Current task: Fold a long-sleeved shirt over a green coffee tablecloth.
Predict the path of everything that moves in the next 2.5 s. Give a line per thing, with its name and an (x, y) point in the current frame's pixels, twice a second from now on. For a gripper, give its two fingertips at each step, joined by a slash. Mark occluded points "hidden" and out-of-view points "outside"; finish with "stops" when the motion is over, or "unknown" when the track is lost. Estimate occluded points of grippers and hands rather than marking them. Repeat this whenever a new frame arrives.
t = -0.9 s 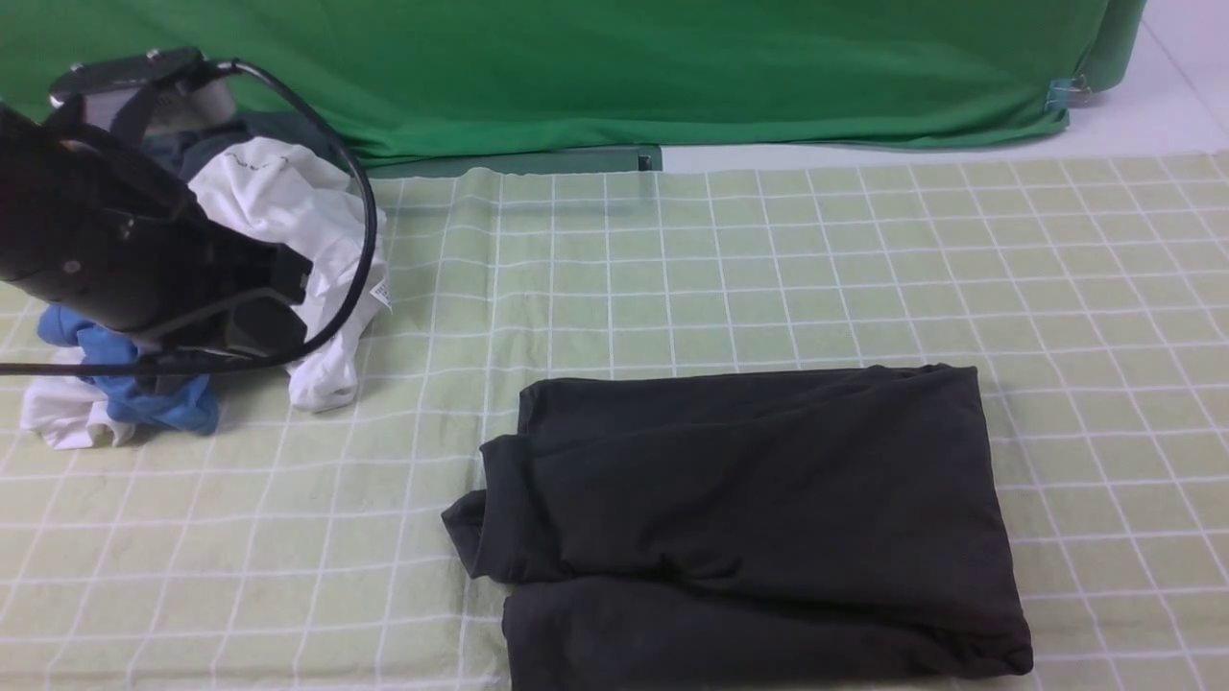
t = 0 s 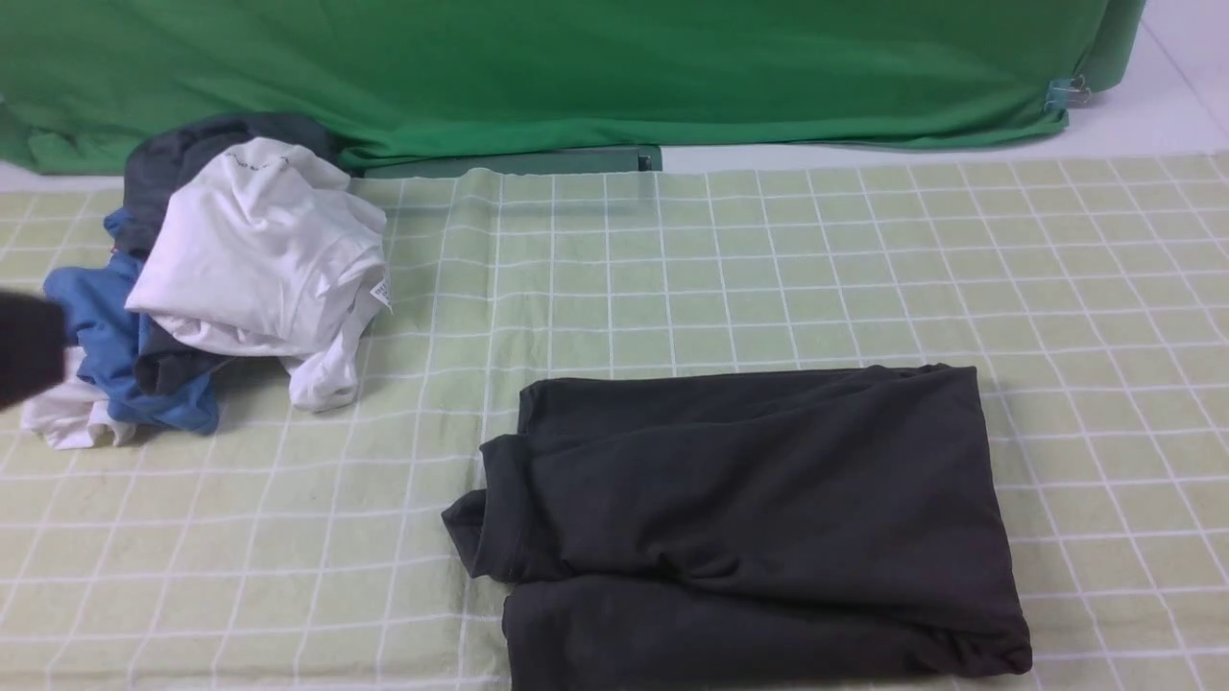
robot's left gripper: (48, 318)/(52, 319) outside outside outside (46, 577)/(49, 577) (51, 578)/(54, 578)

